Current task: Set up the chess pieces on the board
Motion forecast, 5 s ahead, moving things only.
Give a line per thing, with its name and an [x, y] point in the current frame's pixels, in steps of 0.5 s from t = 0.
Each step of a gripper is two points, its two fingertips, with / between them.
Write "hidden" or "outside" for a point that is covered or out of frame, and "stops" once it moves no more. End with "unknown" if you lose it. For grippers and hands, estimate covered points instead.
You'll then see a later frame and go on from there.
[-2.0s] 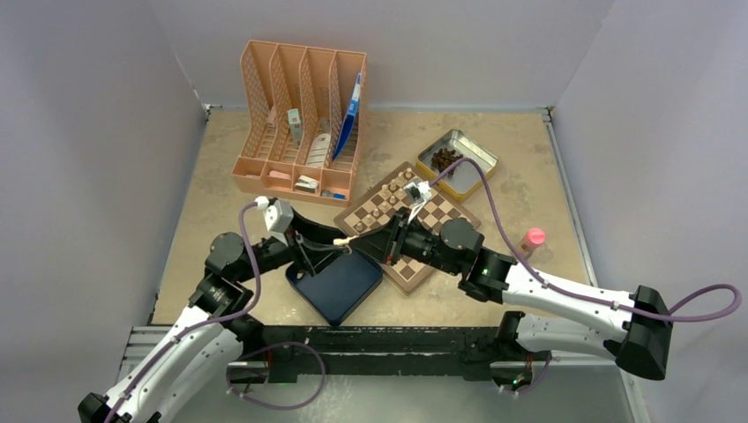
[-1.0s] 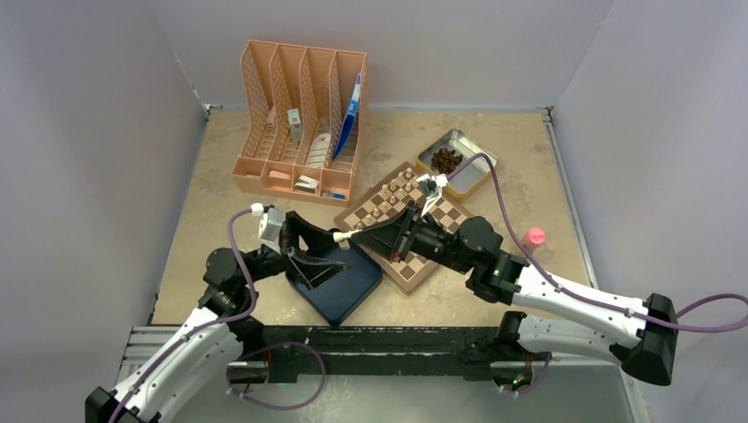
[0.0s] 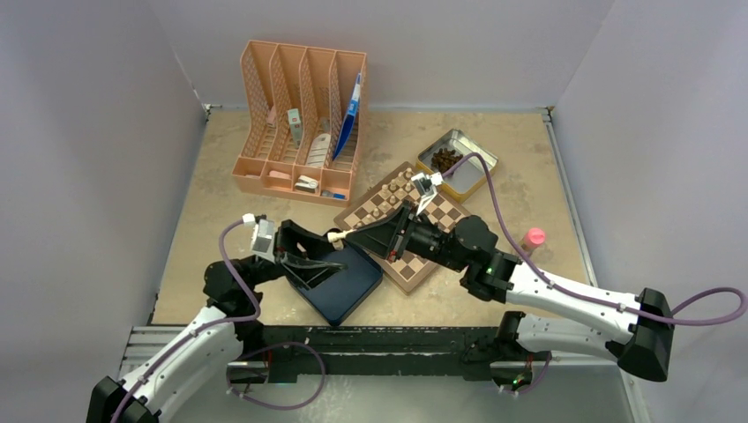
tall cream chess piece: [338, 235] [338, 235] [339, 236] [352, 221] [369, 194] [380, 188] hidden hidden hidden hidden hidden
light wooden pawn: [338, 244] [338, 244] [339, 247] [343, 241] [338, 242] [332, 251] [332, 256] stops
robot's left gripper: [345, 243]/[346, 261] [345, 244]/[346, 258] [346, 247]/[346, 254] [350, 244]/[350, 247] [341, 245]/[342, 248] [335, 254]/[335, 257] [335, 259]/[335, 262] stops
robot's right gripper: [347, 234]/[348, 232] [347, 233]/[348, 232] [347, 235]/[348, 234] [361, 226]/[363, 225] [374, 195]/[379, 194] [388, 190]/[393, 189] [406, 230]/[410, 228] [399, 232]/[406, 229] [401, 232]/[406, 230] [380, 197]/[385, 196] [378, 196]/[383, 194]

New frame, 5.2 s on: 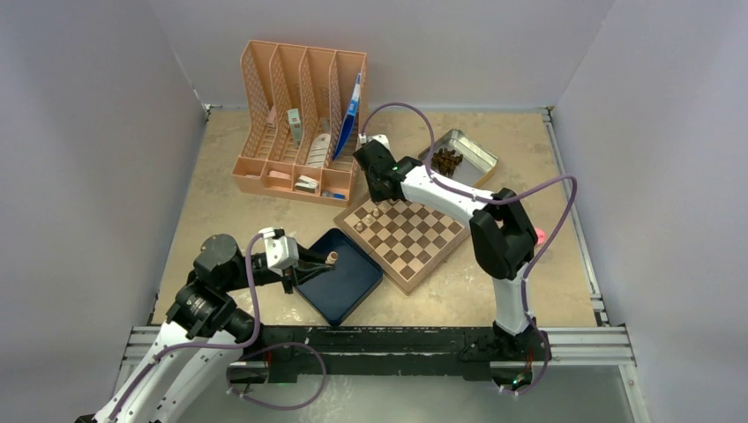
robot's right gripper: [379, 194]/[384, 193] [375, 194]/[380, 193] [376, 196]/[381, 194] [374, 197]/[383, 194] [376, 196]/[381, 194] [375, 195]/[381, 194] [372, 195]/[382, 193] [373, 171]/[387, 168] [353, 206]/[363, 195] [337, 243]/[343, 228] [335, 258]/[338, 244]

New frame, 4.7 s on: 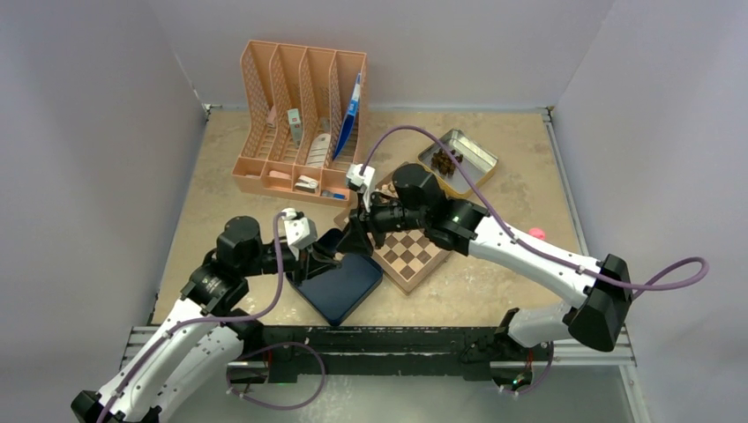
light wooden pawn: [339, 256] hidden hidden [350, 228] [354, 228] [353, 220] [350, 219] [351, 214] [352, 203] hidden [359, 203]
robot's left gripper: [341, 259]/[341, 262] [342, 258]/[342, 261] [326, 233]/[336, 244] [332, 217]/[337, 223] [348, 214]/[349, 221] [350, 216]/[351, 225] [350, 216]/[350, 219] [345, 213]/[346, 214] [347, 202]/[348, 203] [356, 204]/[358, 204] [359, 203]/[360, 204]
robot's right gripper: [336, 248]/[342, 234] [336, 255]/[337, 249] [343, 234]/[345, 231] [355, 224]/[355, 222] [359, 221]/[359, 220] [359, 213]/[359, 212] [354, 212]/[354, 212] [359, 216]/[359, 217] [373, 220]/[388, 216] [394, 218]/[416, 212] [405, 214]/[429, 207]

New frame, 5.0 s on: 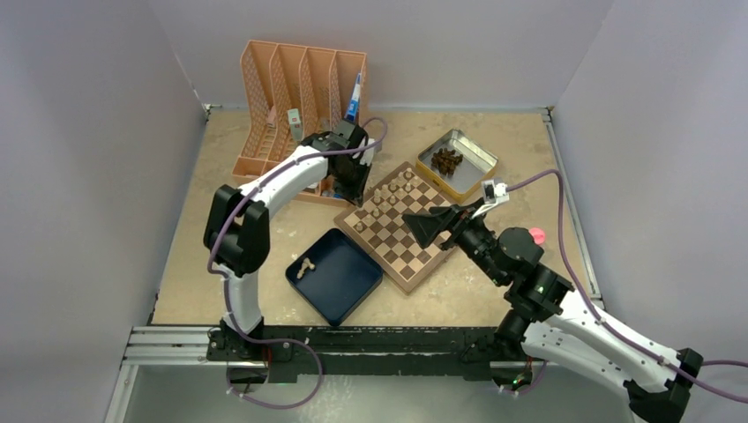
robot's left gripper: [358, 204]/[360, 204] [358, 210]/[360, 211] [361, 209]/[364, 211] [358, 209]/[363, 211] [360, 207]/[369, 210] [348, 184]/[359, 187] [311, 219]/[329, 222] [279, 211]/[301, 206] [273, 222]/[289, 209] stops
robot's right gripper: [405, 214]/[429, 207] [410, 212]/[435, 206] [411, 213]/[436, 206] [410, 213]/[436, 206] [409, 213]/[435, 206] [407, 213]/[433, 206] [396, 210]/[422, 203] [370, 225]/[382, 221] [326, 257]/[335, 252] [310, 265]/[320, 259] [307, 265]/[316, 259]

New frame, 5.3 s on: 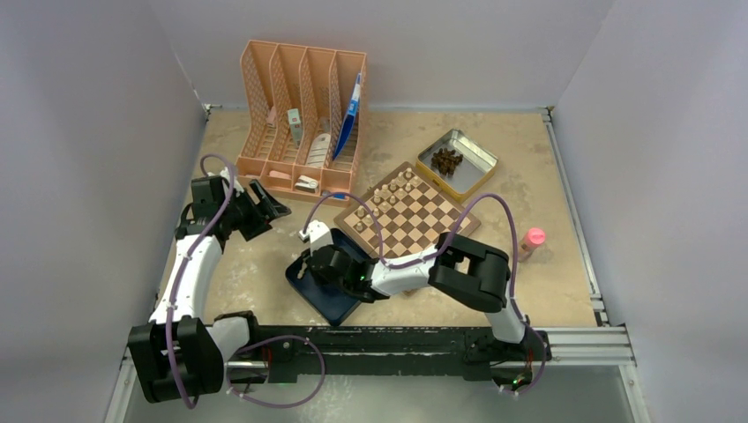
cream chess piece: [305, 268] [308, 257] [321, 242] [335, 243] [341, 252] [344, 255] [343, 266] [341, 266] [341, 261] [343, 251] [342, 245]
robot's left gripper: [271, 224]/[288, 211] [276, 222]/[291, 211] [292, 221]/[303, 214] [320, 232]/[326, 229] [326, 238]/[332, 240] [327, 233]/[329, 250] [335, 240]/[335, 259] [343, 249]/[340, 267] [342, 257]/[341, 262] [342, 246]/[342, 251] [341, 240]/[341, 245]
robot's right gripper: [309, 266]/[317, 260] [313, 264]/[316, 262] [322, 244]/[325, 242] [340, 239]/[343, 237] [346, 253]/[348, 251] [350, 255]/[352, 253] [348, 266]/[350, 263] [345, 264]/[346, 262] [345, 262]/[346, 259] [350, 249]/[354, 243] [347, 237]/[350, 232]

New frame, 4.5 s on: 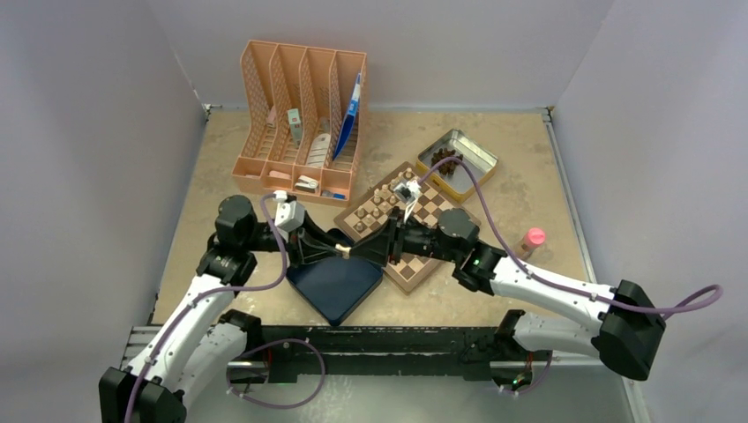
cream chess piece: [344, 251] [342, 245] [340, 241] [339, 237] [341, 232] [339, 221] [333, 213] [330, 218] [330, 220] [336, 221] [346, 219]
robot's left gripper: [342, 246]/[342, 251] [341, 241]/[341, 246] [339, 236]/[339, 241] [339, 235]/[339, 240] [337, 229]/[339, 243] [334, 222]/[337, 241] [334, 215]/[337, 239] [335, 210]/[339, 233] [336, 216]/[338, 229] [338, 226]/[338, 228] [336, 227]/[337, 233]
robot's right gripper: [350, 250]/[353, 245] [348, 237]/[350, 232] [346, 236]/[348, 232] [342, 239]/[344, 236] [343, 238]/[344, 237] [346, 219]/[346, 217] [336, 215]/[336, 214] [335, 220]/[334, 220] [335, 221]/[334, 221] [340, 223]/[340, 222] [353, 219]/[354, 218]

